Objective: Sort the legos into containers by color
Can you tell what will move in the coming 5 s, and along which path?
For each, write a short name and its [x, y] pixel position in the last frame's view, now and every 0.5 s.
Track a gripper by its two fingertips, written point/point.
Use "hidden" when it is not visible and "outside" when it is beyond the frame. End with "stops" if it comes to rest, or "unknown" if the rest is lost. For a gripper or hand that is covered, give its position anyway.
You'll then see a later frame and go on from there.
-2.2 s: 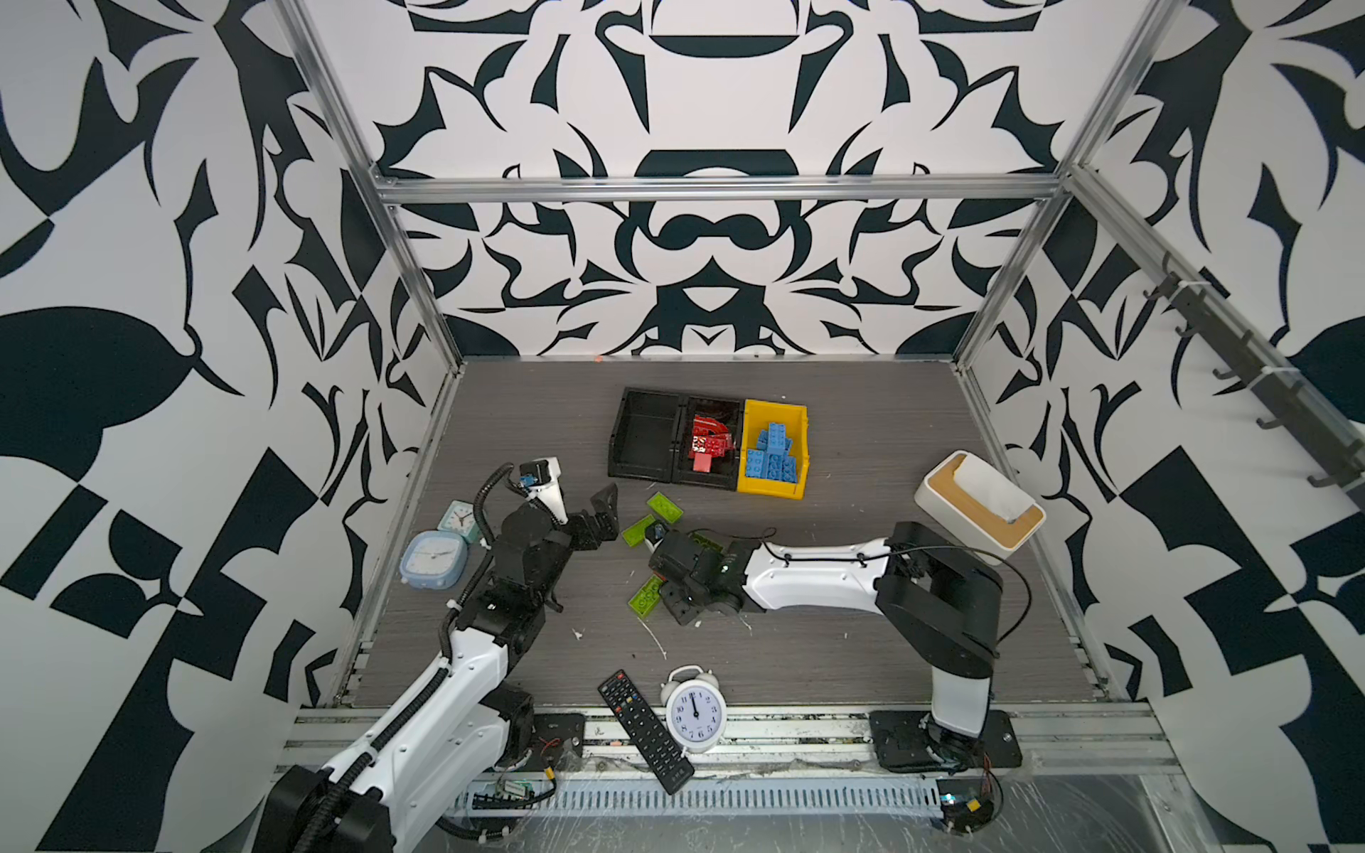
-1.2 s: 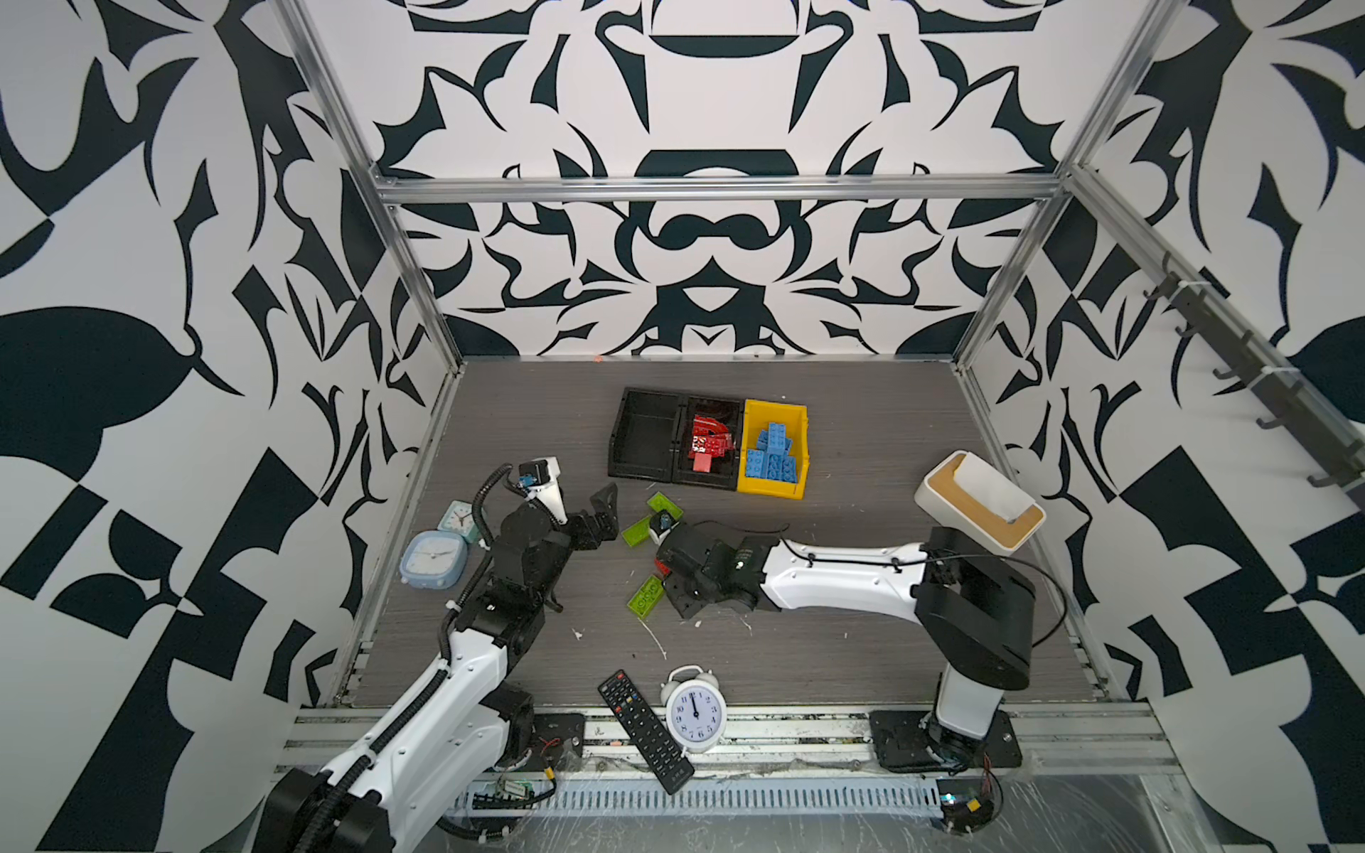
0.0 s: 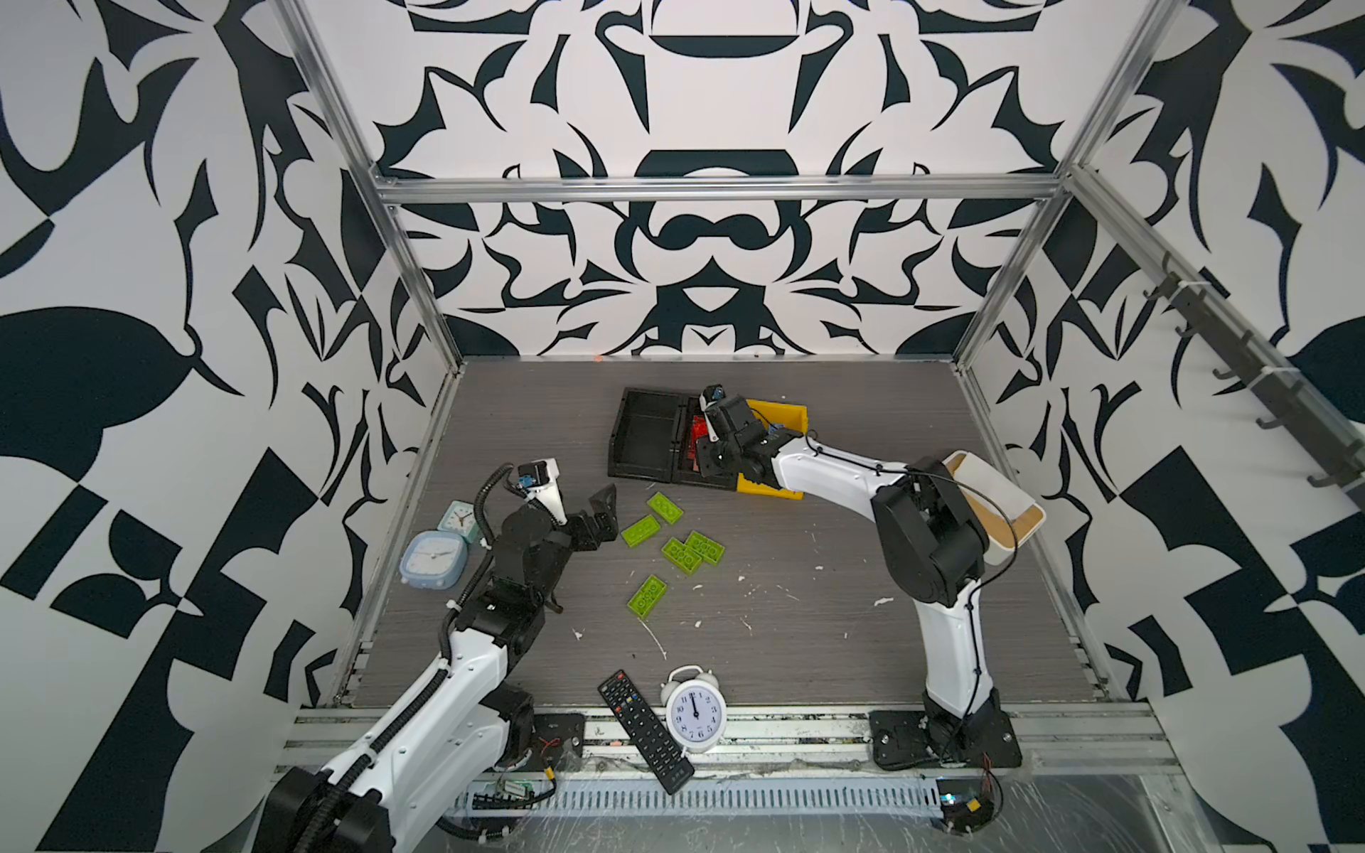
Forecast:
green lego brick: [646, 595] [646, 595] [646, 595] [646, 595] hidden [646, 597] hidden hidden hidden [653, 446] [653, 446]
robot's left gripper: [562, 493]/[614, 488] [569, 493]/[621, 487] [619, 533]/[672, 541] [628, 585]/[678, 600] [631, 592]/[668, 602] [640, 591]/[660, 597] [645, 546]/[663, 549] [640, 445]/[657, 449] [641, 424]/[657, 428] [636, 417]/[661, 423] [620, 449]/[657, 453]
robot's right gripper: [697, 451]/[713, 448] [683, 445]/[718, 438] [762, 436]/[814, 416] [817, 465]/[871, 448] [815, 470]/[866, 454] [810, 473]/[862, 457] [807, 475]/[858, 459] [800, 479]/[849, 463] stops

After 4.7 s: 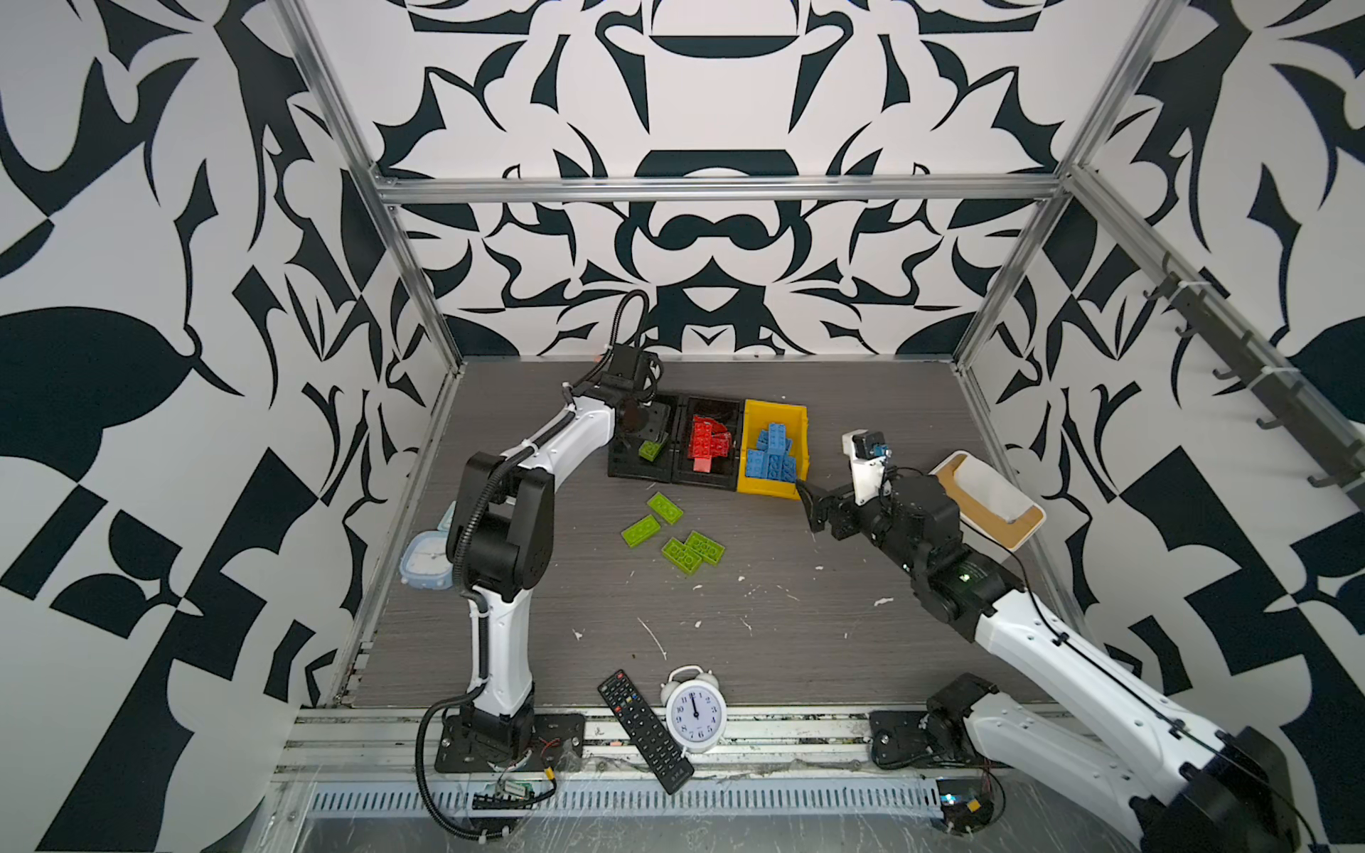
robot's left gripper: [632, 417]/[663, 424] [638, 506]/[678, 508] [658, 539]/[698, 537] [659, 550]/[699, 548] [676, 529]/[715, 533] [672, 563]/[710, 565] [663, 565]/[703, 576] [671, 573]/[694, 583] [666, 554]/[683, 560] [647, 436]/[665, 440] [648, 431]/[663, 434]
robot's right gripper: [797, 482]/[847, 465] [796, 485]/[846, 467] [795, 486]/[845, 468] [795, 486]/[845, 468] [795, 486]/[845, 468] [795, 486]/[845, 468] [795, 486]/[845, 468] [795, 486]/[845, 468] [795, 486]/[845, 468] [789, 490]/[832, 473] [750, 521]/[780, 499]

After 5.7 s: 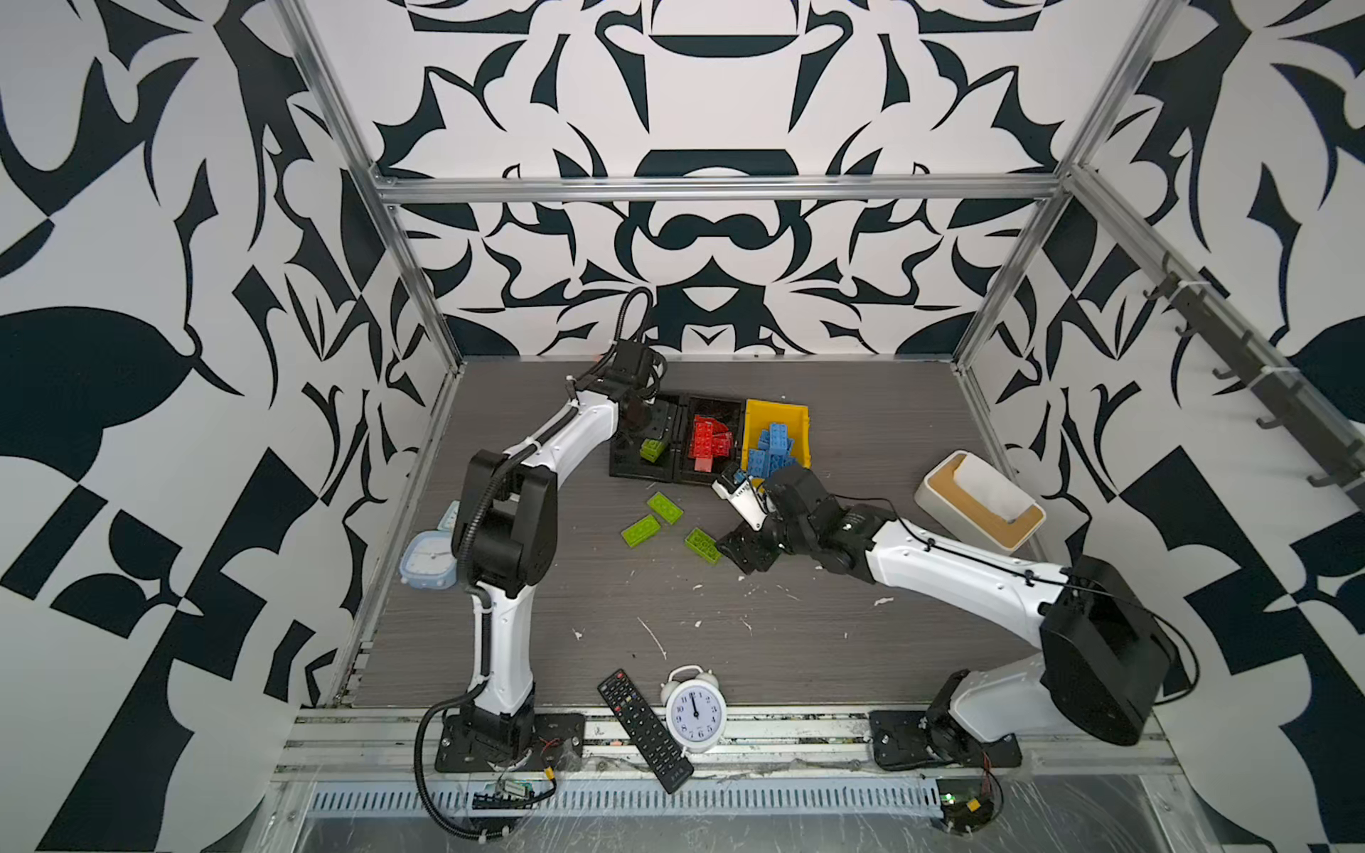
green lego brick: [704, 546] [704, 546] [704, 546] hidden hidden hidden hidden hidden hidden [651, 433] [651, 433]
robot's left gripper: [634, 419]/[670, 426] [595, 454]/[642, 455] [558, 500]/[609, 492] [558, 496]/[608, 485] [554, 495]/[604, 484] [546, 502]/[596, 488] stops
robot's right gripper: [716, 547]/[743, 517] [703, 547]/[728, 521] [690, 547]/[712, 522] [691, 549]/[707, 531] [684, 536]/[695, 524] [646, 457]/[660, 448] [626, 428]/[640, 422] [624, 418]/[653, 409] [632, 451]/[660, 437] [651, 503]/[678, 485] [651, 510]/[677, 493]

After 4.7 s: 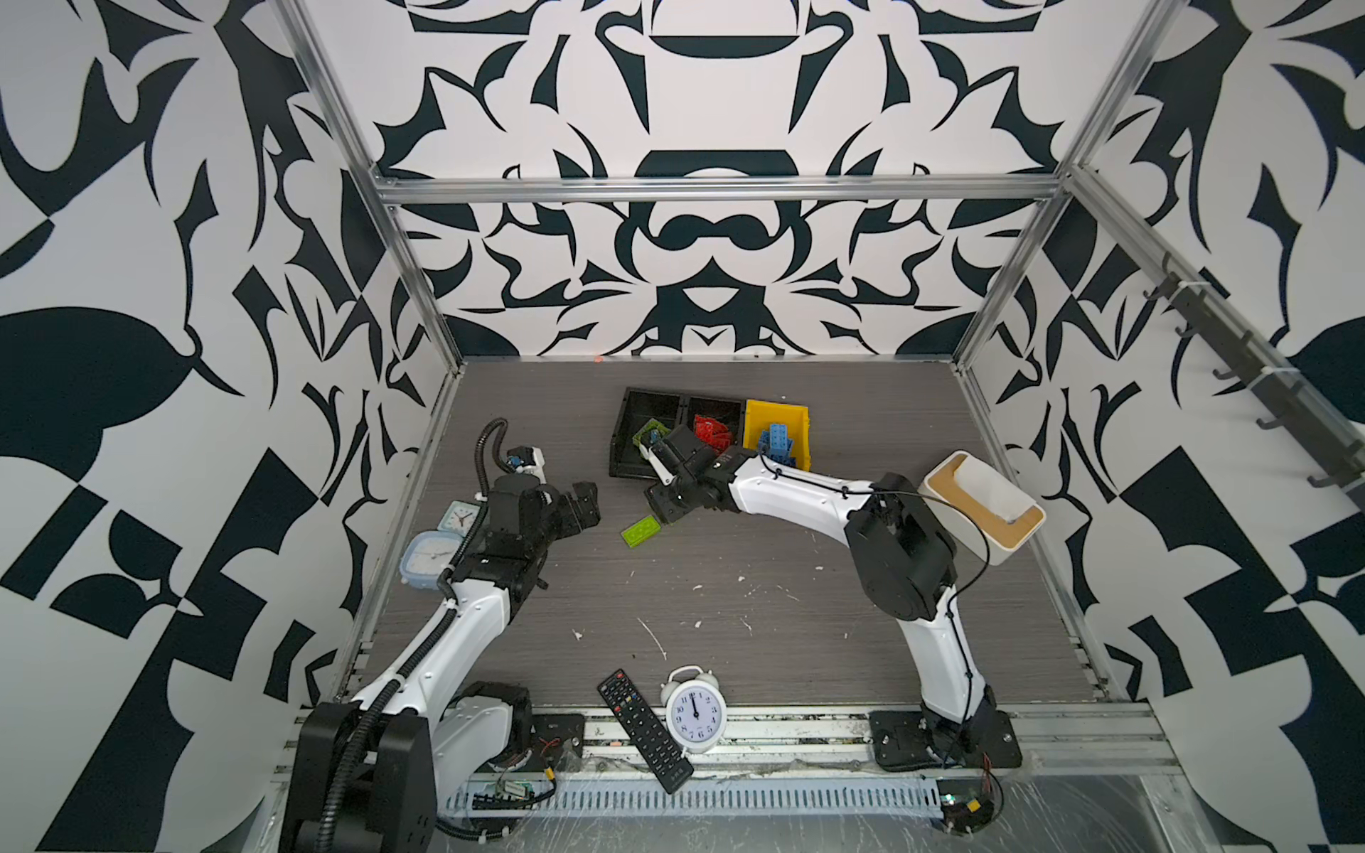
robot's right gripper: [651, 505]/[677, 488] [653, 511]/[679, 494] [656, 511]/[677, 497] [658, 507]/[672, 499] [642, 474]/[656, 465] [631, 417]/[646, 411] [628, 427]/[659, 415] [631, 518]/[665, 502] [630, 538]/[664, 524] [610, 533]/[644, 519] [602, 537]/[635, 518]

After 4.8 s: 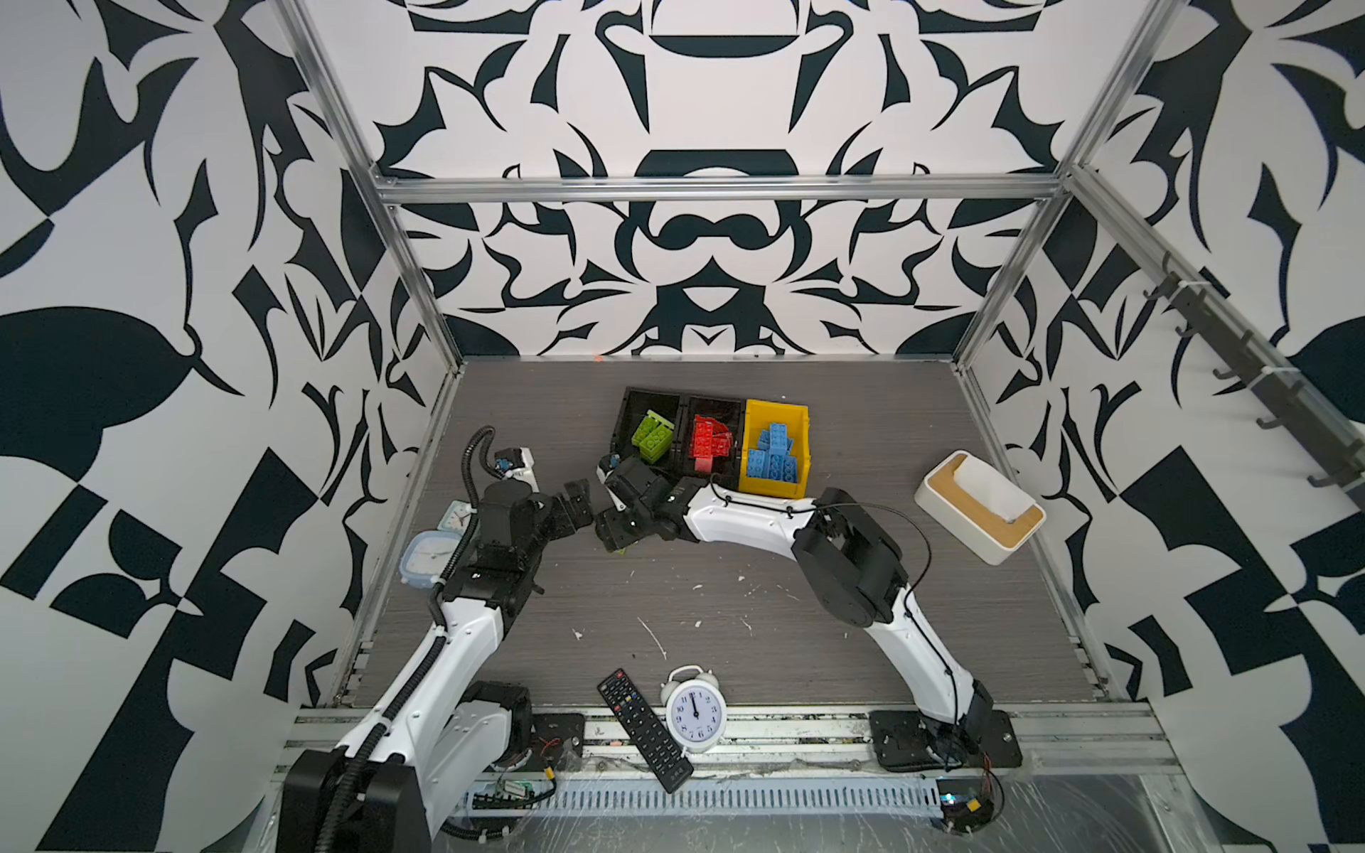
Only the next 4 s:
green lego brick: hidden [618, 540] hidden hidden hidden hidden hidden [636, 429] [636, 429]
robot's left gripper: [535, 498]/[586, 483] [524, 507]/[575, 488] [520, 509]/[571, 489] [516, 507]/[567, 486] [515, 509]/[566, 488] [509, 507]/[562, 487] [498, 512]/[555, 500] [514, 499]/[568, 495] [516, 483]/[570, 480]
robot's right gripper: [596, 533]/[628, 517] [606, 529]/[643, 514] [591, 548]/[624, 533] [602, 528]/[616, 519] [620, 476]/[634, 468] [625, 412]/[649, 404] [650, 442]/[688, 425] [897, 480]/[963, 489] [870, 498]/[925, 501]

